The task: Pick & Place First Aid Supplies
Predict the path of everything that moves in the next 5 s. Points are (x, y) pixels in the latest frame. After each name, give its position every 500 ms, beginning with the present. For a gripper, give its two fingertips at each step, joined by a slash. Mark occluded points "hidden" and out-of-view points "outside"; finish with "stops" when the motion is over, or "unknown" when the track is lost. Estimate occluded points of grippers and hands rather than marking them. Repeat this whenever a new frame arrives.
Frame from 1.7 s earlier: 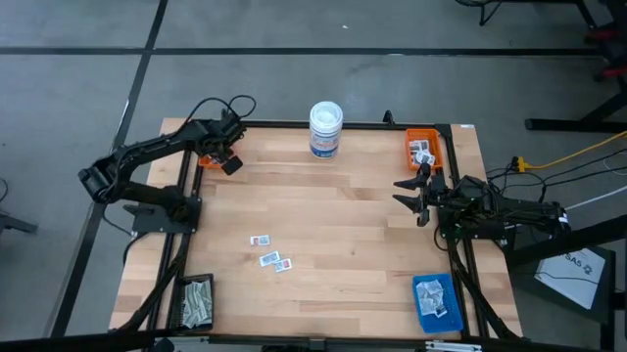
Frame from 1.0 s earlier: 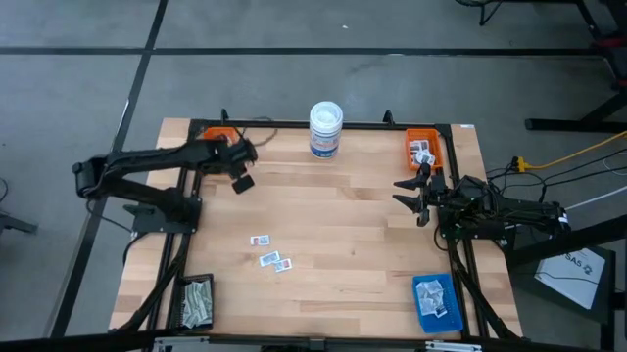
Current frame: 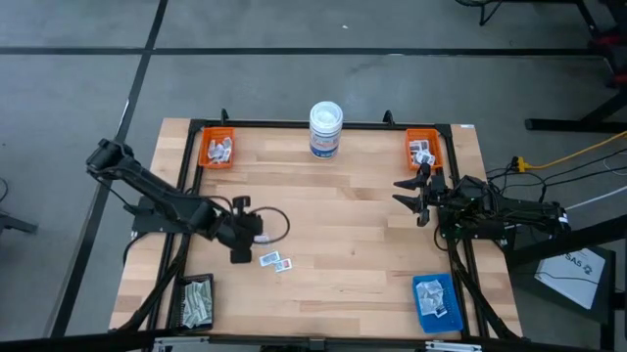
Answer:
white packet with red and blue print: (260, 241) hidden hidden hidden hidden hidden (270, 216) (269, 194) (262, 159) hidden (229, 149)
robot's left gripper: (259, 227)/(259, 232) (262, 251)/(261, 255) (257, 242)/(255, 250) (255, 239)/(254, 248) (254, 248)/(254, 249) (261, 246)/(261, 246) (268, 229)/(268, 229) (270, 201)/(270, 201) (253, 152)/(254, 152) (229, 144)/(229, 144) (225, 149)/(225, 149)

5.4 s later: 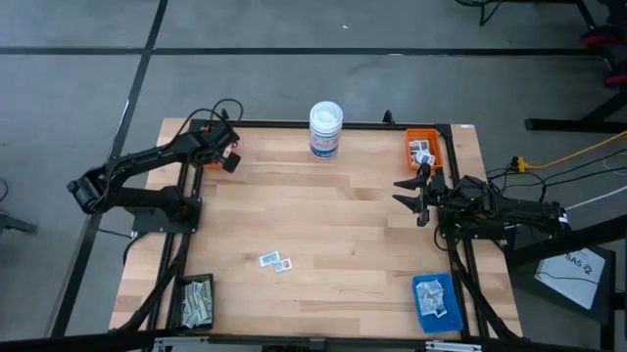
robot's left gripper: (215, 150)/(215, 150) (216, 149)/(220, 152) (244, 141)/(249, 147) (270, 163)/(273, 169) (278, 208)/(278, 215) (273, 243)/(272, 249) (267, 259)/(265, 265) (269, 259)/(267, 265) (268, 260)/(268, 260) (266, 258)/(266, 258) (263, 255)/(263, 262)

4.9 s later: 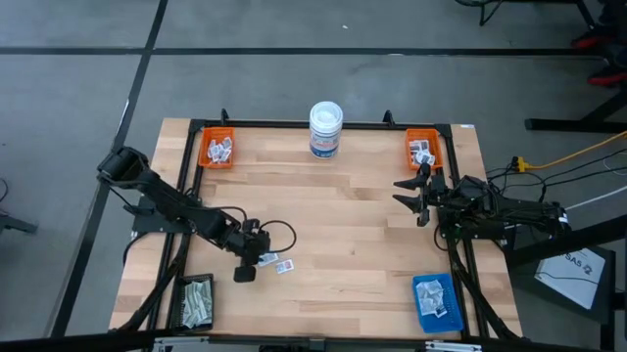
white packet with blue print: (267, 259) (267, 259) (266, 254) (260, 245) (258, 234) (256, 217) (252, 189) (236, 163) (217, 154) (210, 157) hidden
robot's left gripper: (264, 256)/(263, 261) (263, 251)/(263, 263) (258, 243)/(259, 251) (250, 234)/(251, 239) (252, 238)/(252, 238) (256, 217)/(256, 217) (251, 188)/(251, 188) (233, 156)/(233, 156) (210, 140)/(210, 140) (203, 138)/(210, 142) (218, 143)/(225, 149)

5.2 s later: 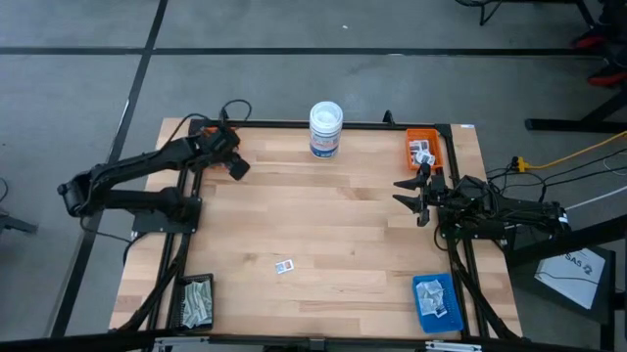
white packet with red and blue print: (284, 267) (284, 267) (284, 267) (284, 267) (285, 267) (289, 265) (288, 252) (280, 226) (269, 191) (243, 158) (217, 150)
robot's left gripper: (230, 149)/(236, 155) (258, 174)/(261, 182) (278, 215)/(279, 224) (285, 239)/(285, 248) (287, 258)/(285, 267) (286, 261)/(285, 270) (286, 257)/(286, 257) (280, 228)/(280, 228) (273, 192)/(273, 192) (240, 158)/(240, 158) (211, 144)/(211, 144)

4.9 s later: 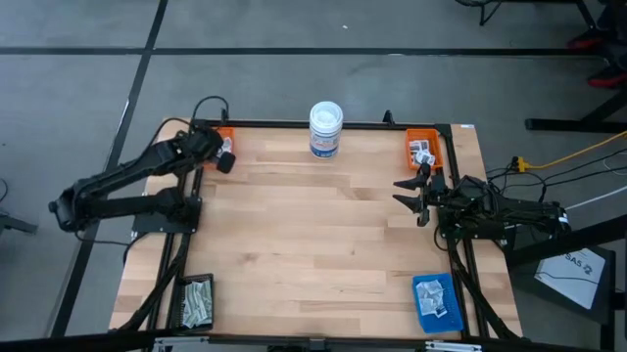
robot's left gripper: (215, 147)/(215, 147) (207, 141)/(211, 143) (247, 147)/(252, 153) (265, 196)/(264, 204) (258, 203)/(256, 211) (253, 183)/(254, 190) (250, 192)/(250, 200) stops

